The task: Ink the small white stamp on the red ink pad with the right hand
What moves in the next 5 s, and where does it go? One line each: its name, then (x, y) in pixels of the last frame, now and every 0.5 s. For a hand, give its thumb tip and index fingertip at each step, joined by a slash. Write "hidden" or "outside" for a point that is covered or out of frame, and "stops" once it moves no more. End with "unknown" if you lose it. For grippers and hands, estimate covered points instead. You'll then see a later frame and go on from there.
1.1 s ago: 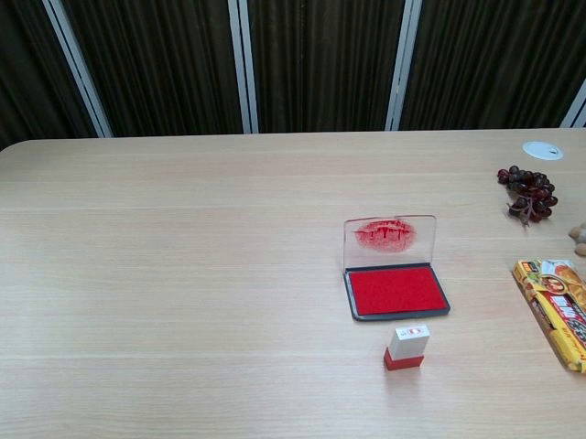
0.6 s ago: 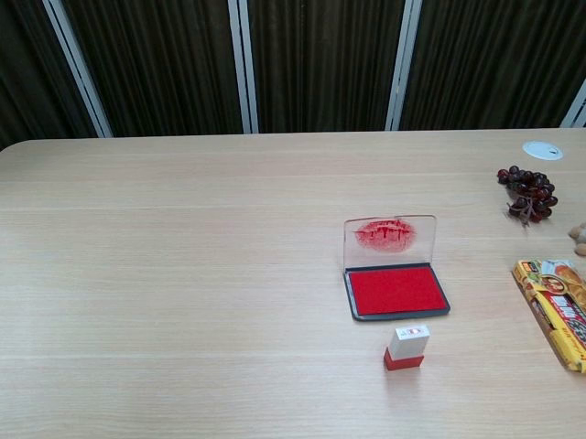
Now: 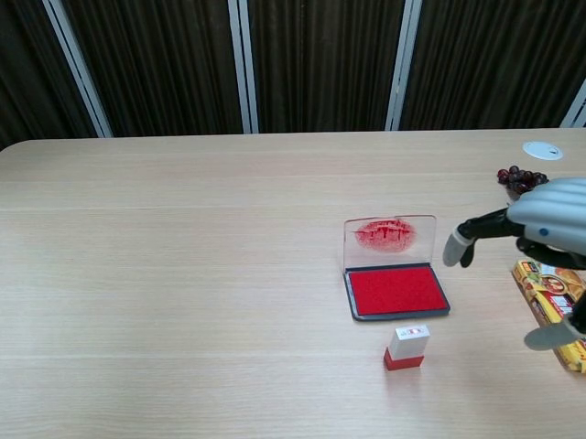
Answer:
small white stamp with red base: (406, 348) (406, 348) (406, 348) (406, 348) (406, 349) (408, 327) (413, 282) (416, 264) (401, 273) (399, 277) (400, 259)
right robot hand: (527, 340)/(449, 262) (464, 348)/(415, 297) (434, 354)/(400, 318) (418, 351)/(393, 325) (415, 349)/(398, 330) (415, 322)/(405, 308) (420, 276)/(411, 260) (421, 259)/(415, 245) (405, 269)/(399, 256) (404, 275)/(397, 261) (409, 257)/(401, 241)

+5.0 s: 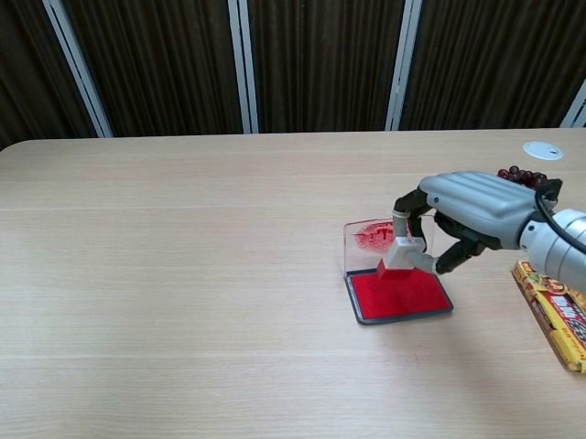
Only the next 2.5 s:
small white stamp with red base: (400, 259) (422, 311) (428, 336) (423, 339) stops
right robot hand: (409, 257)/(401, 241) (432, 309)/(420, 294) (438, 335)/(426, 320) (444, 339)/(424, 316) (459, 274)/(441, 239) (531, 80)/(526, 5)

